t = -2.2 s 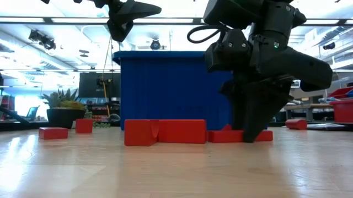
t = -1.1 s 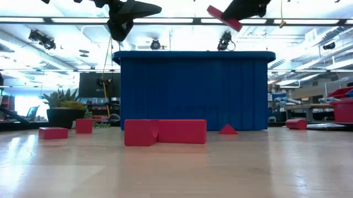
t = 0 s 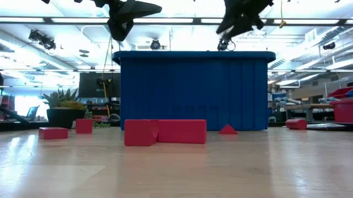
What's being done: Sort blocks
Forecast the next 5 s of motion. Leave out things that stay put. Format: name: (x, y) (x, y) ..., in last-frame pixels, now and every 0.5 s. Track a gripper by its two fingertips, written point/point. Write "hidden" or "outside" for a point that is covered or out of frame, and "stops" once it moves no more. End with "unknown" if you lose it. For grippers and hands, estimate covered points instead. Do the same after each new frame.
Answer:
red rectangular block: (181, 131) (181, 131) (181, 131) (182, 130) (182, 129) (183, 130) (182, 111) (194, 38) (213, 18) hidden hidden
right gripper: (217, 32)/(223, 40) (201, 32)/(206, 47) (185, 32)/(189, 53) (175, 76)/(181, 87) (176, 123)/(181, 120) (180, 132)/(185, 128) (181, 119)/(184, 115) (192, 40)/(196, 41) (210, 19)/(214, 22) (211, 29)/(217, 34) (198, 28)/(206, 38)

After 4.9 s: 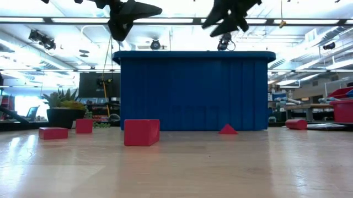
left gripper: (162, 11)/(159, 0) (158, 24)/(155, 1) (155, 14)/(153, 0) (155, 13)/(153, 0) (156, 10)/(154, 0) (157, 8)/(154, 0) stops
right gripper: (202, 28)/(211, 36) (182, 31)/(187, 43) (156, 103)/(163, 111) (147, 112)/(156, 118) (142, 118)/(154, 126) (142, 125)/(154, 133) (135, 108)/(146, 118) (127, 92)/(137, 103) (131, 92)/(139, 101) (152, 118)/(156, 120) (158, 127)/(161, 128)

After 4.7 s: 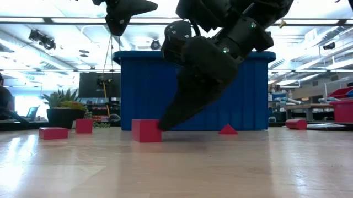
red arch block: (147, 131) (142, 130) (138, 129) (128, 128) (127, 128) (128, 128) (130, 128) (137, 129) (144, 129) (150, 129) (156, 129)
right gripper: (160, 129)/(163, 128) (157, 127)/(160, 127) (154, 124)/(157, 127) (140, 97)/(144, 99) (127, 83)/(135, 86) (122, 101)/(131, 102) (121, 122)/(128, 122) (130, 124)/(136, 123) (140, 126)/(144, 125) (144, 126)/(148, 125) (147, 126)/(151, 124)

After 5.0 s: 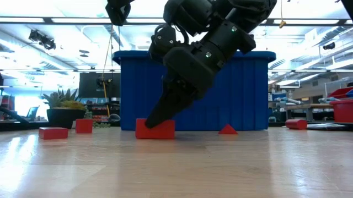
red arch block: (156, 129) (180, 90) (205, 51) (220, 28) hidden hidden hidden hidden hidden hidden hidden
right gripper: (147, 126)/(151, 124) (173, 87)/(177, 87) (198, 47)/(203, 49) (214, 24)/(219, 28) (214, 24)/(219, 31) (224, 50)/(229, 56) (238, 83)/(241, 86) (242, 103)/(245, 105) (235, 122)/(237, 122) (224, 133)/(227, 130) (217, 108)/(220, 107)

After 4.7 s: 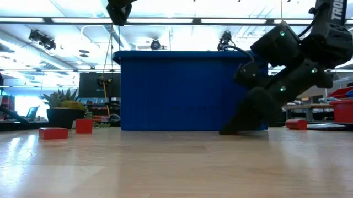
red cube: (84, 126) (84, 126) (84, 126) (84, 126) (84, 126) (84, 126) (84, 126) (84, 121) (122, 45) hidden hidden
left gripper: outside outside outside outside (93, 80)/(97, 77) (88, 97)/(94, 93) (85, 122)/(87, 119) (84, 124)/(85, 121) (121, 46)/(124, 44) outside (214, 24)/(212, 20)
right gripper: (220, 133)/(223, 130) (215, 92)/(219, 91) (211, 51)/(214, 52) (201, 24)/(206, 31) (183, 16)/(193, 37) (173, 21)/(185, 43) (172, 30)/(183, 49) (172, 32)/(182, 49) (173, 32)/(182, 48) (173, 33)/(182, 48) (174, 35)/(182, 49)

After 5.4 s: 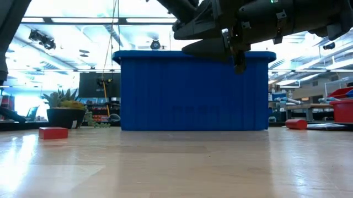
short flat red block: (54, 133) (54, 133) (54, 133) (54, 133) (54, 133) (54, 133) (57, 133) (92, 99) (181, 1) (202, 7) hidden
left gripper: (221, 29)/(215, 21) (216, 0)/(210, 0) outside outside (37, 100)/(63, 99) (36, 123)/(68, 118) (40, 138)/(65, 134) (82, 101)/(96, 96) (178, 2)/(183, 1) (206, 10)/(204, 5) (217, 23)/(213, 14)

